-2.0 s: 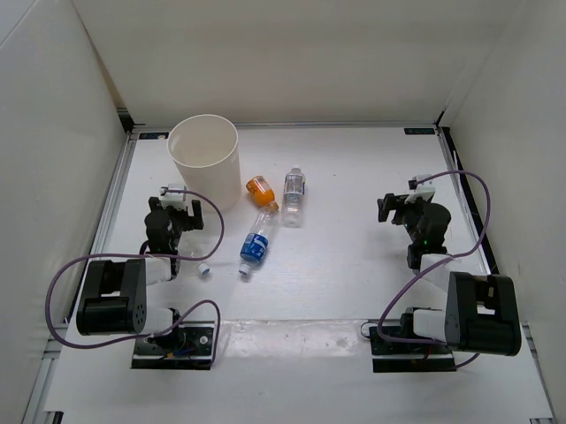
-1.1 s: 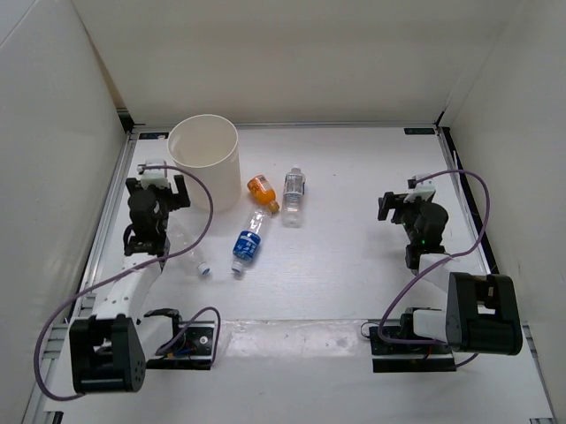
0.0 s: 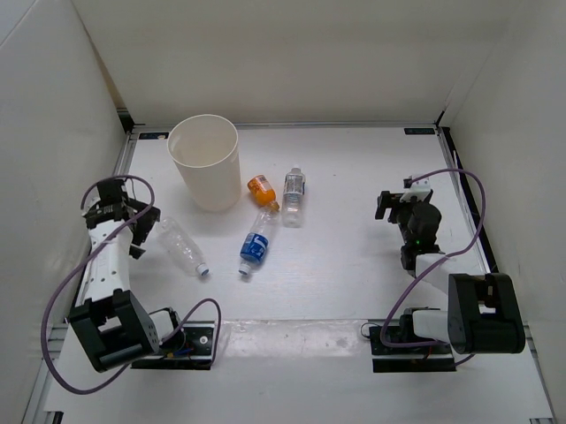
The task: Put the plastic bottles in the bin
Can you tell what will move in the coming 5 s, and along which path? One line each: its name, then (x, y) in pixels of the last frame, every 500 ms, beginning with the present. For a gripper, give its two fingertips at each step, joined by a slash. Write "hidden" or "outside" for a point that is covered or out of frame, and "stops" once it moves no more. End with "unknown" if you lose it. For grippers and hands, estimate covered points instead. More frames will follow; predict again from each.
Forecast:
clear unlabeled bottle: (184, 246) (184, 246) (184, 246) (184, 248) (174, 236) (152, 175) (152, 114) (187, 117) hidden hidden hidden
robot's left gripper: (143, 249)/(156, 222) (160, 251)/(176, 227) (168, 251)/(188, 231) (169, 254)/(188, 236) (168, 255)/(184, 242) (116, 166)/(132, 149) (130, 89)/(147, 73) (171, 110)/(191, 100) (158, 125)/(187, 112) (95, 174)/(118, 149) (127, 237)/(148, 213)
robot's right gripper: (380, 196)/(408, 195) (380, 196)/(408, 195) (380, 196)/(408, 195) (380, 196)/(408, 195) (380, 196)/(408, 195) (380, 196)/(408, 195) (380, 196)/(408, 195) (380, 196)/(408, 195) (380, 196)/(408, 195) (380, 196)/(408, 195) (360, 159)/(389, 148)

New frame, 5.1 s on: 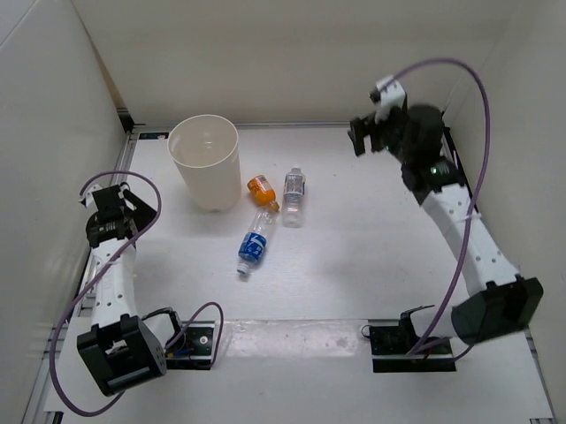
blue-label bottle: (255, 241) (255, 241) (254, 241) (255, 241) (255, 241) (255, 241) (260, 242) (268, 233) (254, 184) (214, 110) (210, 117)
robot's left gripper: (128, 239)/(149, 216) (142, 235)/(165, 216) (214, 219)/(240, 222) (222, 216)/(247, 226) (238, 221)/(261, 233) (246, 223)/(270, 231) (259, 227)/(281, 234) (263, 224)/(281, 233) (304, 117)/(323, 133) (207, 60)/(231, 64) (202, 90)/(224, 90)
robot's right gripper: (349, 133)/(377, 117) (296, 182)/(312, 161) (292, 185)/(307, 162) (303, 186)/(321, 166) (332, 185)/(353, 169) (365, 190)/(389, 182) (375, 199)/(398, 192) (374, 195)/(394, 192) (371, 194)/(391, 192) (377, 189)/(398, 189) (379, 189)/(399, 189)

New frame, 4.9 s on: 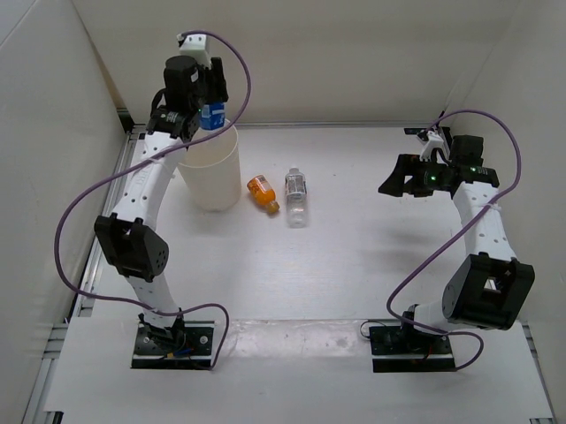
blue-label bottle: (211, 108) (210, 149) (213, 177) stops
robot's left gripper: (201, 82)/(223, 82) (178, 97)/(210, 96) (133, 176)/(166, 168) (127, 206)/(158, 195) (133, 208)/(163, 196) (135, 207)/(165, 196) (137, 209)/(166, 198) (139, 213)/(168, 202) (142, 216)/(171, 204) (143, 216)/(172, 204) (148, 215)/(177, 202)
robot's right gripper: (379, 189)/(399, 189) (373, 182)/(392, 181) (343, 189)/(362, 176) (286, 206)/(295, 184) (254, 192)/(265, 174) (266, 200)/(277, 186) (258, 201)/(269, 189) (254, 202)/(266, 192) (255, 191)/(260, 188) (255, 202)/(270, 192) (256, 209)/(273, 199)

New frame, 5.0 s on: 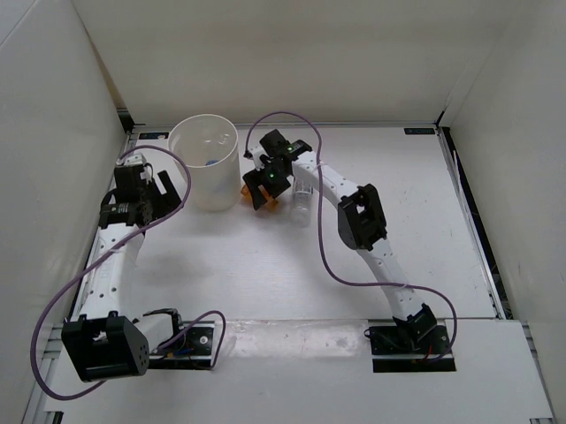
small orange bottle: (259, 196) (258, 196) (257, 194) (268, 151) (265, 114) (200, 111) (178, 130) (192, 149) (195, 165) stops
robot's left gripper: (149, 214)/(177, 202) (155, 215)/(182, 202) (156, 215)/(183, 203) (158, 215)/(185, 202) (159, 220)/(185, 207) (160, 220)/(186, 208) (160, 223)/(186, 211) stops
robot's right gripper: (255, 209)/(272, 199) (256, 207)/(271, 198) (259, 203)/(269, 198) (268, 179)/(279, 173) (273, 119)/(287, 110) (203, 124)/(211, 107) (189, 146)/(195, 130) (183, 133)/(197, 107) (242, 93)/(270, 82) (296, 175)/(322, 171) (287, 195)/(309, 191)

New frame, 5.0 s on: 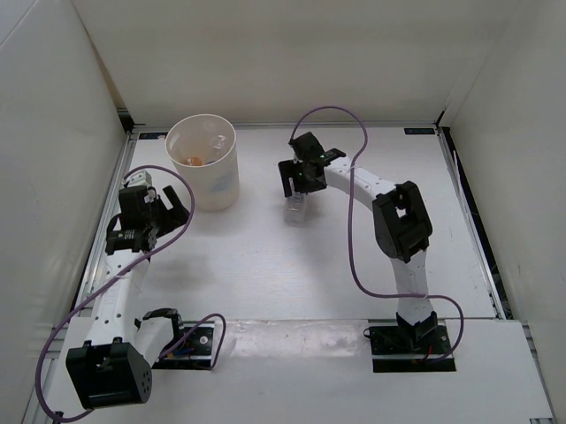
clear bottle with white label: (297, 193) (296, 193) (295, 195) (292, 183) (265, 90) (206, 81) (178, 120) (185, 137) (191, 150) stops
robot's left gripper: (161, 225)/(187, 212) (161, 225)/(187, 213) (161, 225)/(187, 213) (161, 225)/(187, 213) (161, 225)/(187, 213) (160, 230)/(187, 218) (155, 232)/(184, 222) (156, 233)/(185, 222) (156, 230)/(185, 220) (135, 225)/(163, 212) (134, 222)/(160, 206)
robot's right gripper: (287, 195)/(309, 191) (290, 199)/(307, 195) (291, 202)/(307, 198) (289, 197)/(305, 192) (261, 102)/(280, 97) (204, 103)/(218, 90) (180, 140)/(190, 125) (185, 137)/(200, 117) (192, 101)/(215, 83) (291, 87)/(318, 86) (358, 172)/(385, 177)

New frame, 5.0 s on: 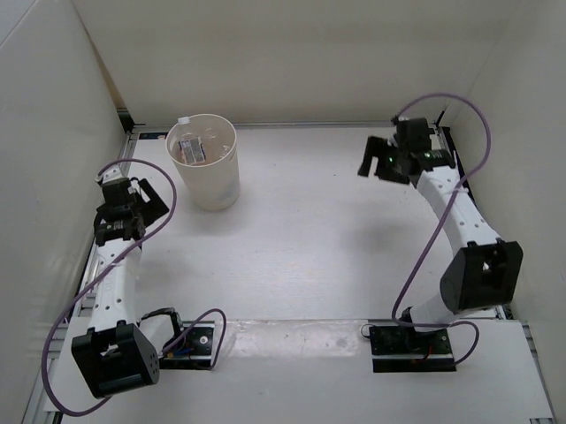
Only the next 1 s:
robot's left gripper: (134, 222)/(160, 206) (139, 225)/(165, 210) (141, 231)/(167, 216)
robot's right gripper: (358, 172)/(385, 177) (375, 213)/(406, 211) (384, 220)/(415, 218)

